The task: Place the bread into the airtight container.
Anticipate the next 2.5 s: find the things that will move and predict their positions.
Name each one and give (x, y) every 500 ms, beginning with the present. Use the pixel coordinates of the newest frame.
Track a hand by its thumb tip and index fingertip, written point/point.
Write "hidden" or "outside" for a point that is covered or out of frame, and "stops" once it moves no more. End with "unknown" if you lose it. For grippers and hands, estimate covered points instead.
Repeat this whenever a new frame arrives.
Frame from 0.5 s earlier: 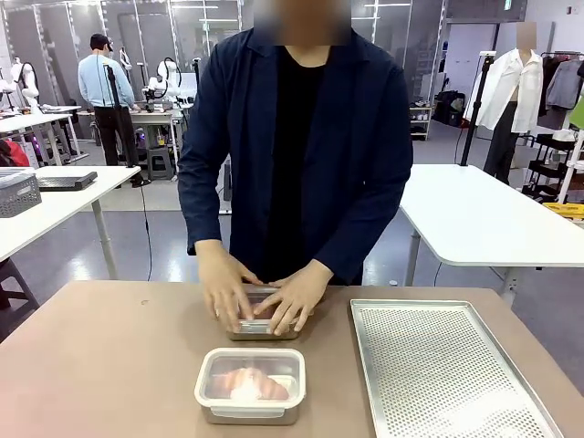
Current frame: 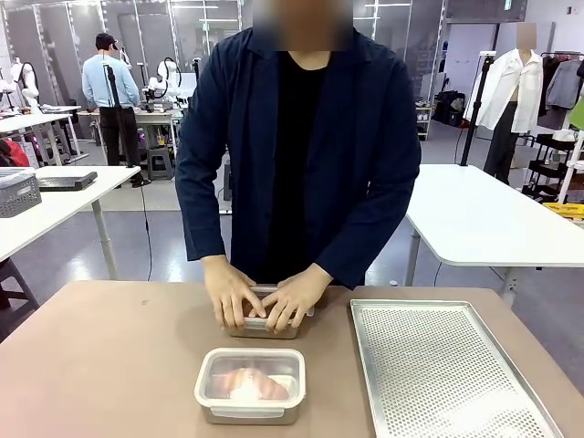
human hand on the left: (255, 285)/(264, 316) (255, 289)/(229, 325) (243, 298)/(215, 327) (217, 274)/(214, 288) (201, 273)/(200, 282) (218, 279)/(211, 288)
human hand on the right: (273, 286)/(251, 315) (277, 308)/(268, 327) (289, 311)/(284, 321) (339, 269)/(338, 281) (345, 253)/(348, 259) (312, 270)/(317, 274)

